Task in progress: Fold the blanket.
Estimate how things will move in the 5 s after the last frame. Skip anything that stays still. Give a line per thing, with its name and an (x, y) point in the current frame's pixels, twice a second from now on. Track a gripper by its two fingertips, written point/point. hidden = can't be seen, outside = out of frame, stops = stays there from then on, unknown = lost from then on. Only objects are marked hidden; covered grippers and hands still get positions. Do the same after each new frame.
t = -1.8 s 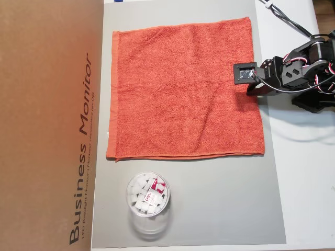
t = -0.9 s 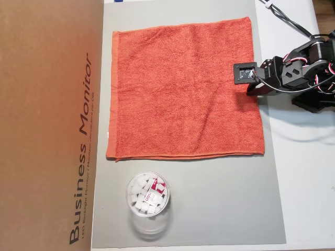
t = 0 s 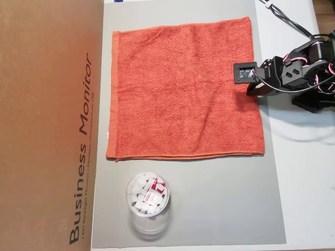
gripper: (247, 93)/(247, 93) (246, 90)/(246, 90) (248, 78)/(248, 78) (247, 66)/(247, 66) (243, 51)/(243, 51) (246, 27)/(246, 27) (256, 12)/(256, 12) outside outside outside (252, 6)/(265, 1)

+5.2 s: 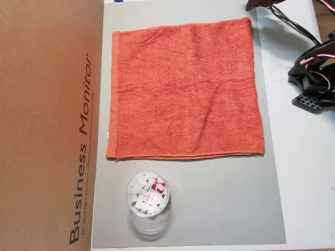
gripper: (246, 9)/(260, 4) (242, 14)/(254, 8) (243, 24)/(255, 18) (240, 29)/(251, 23) (237, 29)/(249, 22) (237, 28)/(245, 24) (239, 31)/(242, 29) (239, 31)/(239, 31) (236, 28)/(236, 28) (229, 20)/(229, 20) (221, 17)/(221, 17)

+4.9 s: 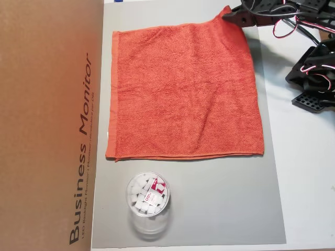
orange towel: (184, 91) (182, 92) (180, 93) (178, 95) (176, 96) (172, 99) (170, 102) (167, 106) (166, 108) (162, 112) (161, 112)
gripper: (223, 17)/(223, 17) (207, 16)/(207, 16) (196, 19)/(196, 19) (190, 32)/(190, 32) (177, 33)/(177, 33) (160, 51)/(160, 51) (146, 72)/(146, 72) (132, 93)/(132, 93) (124, 112)/(124, 112) (115, 119)/(115, 119) (116, 138)/(116, 138)

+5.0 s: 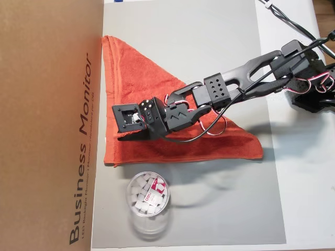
gripper: (116, 138)/(116, 138) (115, 144)/(115, 144) (118, 146)/(118, 146) (118, 143)/(118, 143) (118, 142)/(118, 141) (117, 144)/(115, 134) (124, 162)/(122, 151) (125, 157)/(121, 145) (134, 147)/(130, 135) (149, 133)/(145, 120) (166, 125)/(160, 111)

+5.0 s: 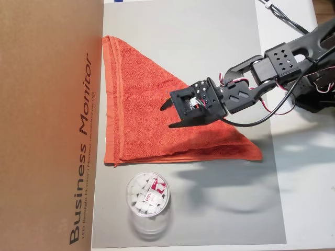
gripper: (166, 125)/(160, 111) (182, 119)/(176, 106) (203, 113)/(196, 103) (229, 119)/(220, 112) (251, 123)/(240, 119) (260, 119)/(249, 119) (261, 128)/(250, 131) (253, 138)/(242, 140) (254, 144)/(243, 148) (257, 149)/(247, 153) (257, 155)/(248, 159)

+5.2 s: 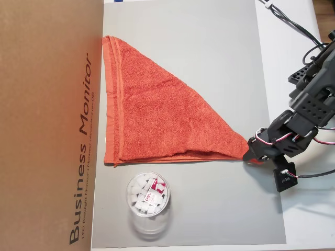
orange towel: (161, 113) (162, 112) (162, 112) (160, 113) (159, 116) (166, 116) (167, 114) (160, 109) (152, 100) (148, 86) (147, 78)
gripper: (255, 157)/(246, 161) (255, 151)/(250, 153) (251, 151)/(251, 151) (243, 161)/(243, 161) (236, 171)/(235, 171) (256, 152)/(255, 152) (253, 143)/(252, 143) (218, 106)/(218, 105) (176, 64)/(176, 63) (145, 21)/(145, 20) (132, 6)/(132, 5)

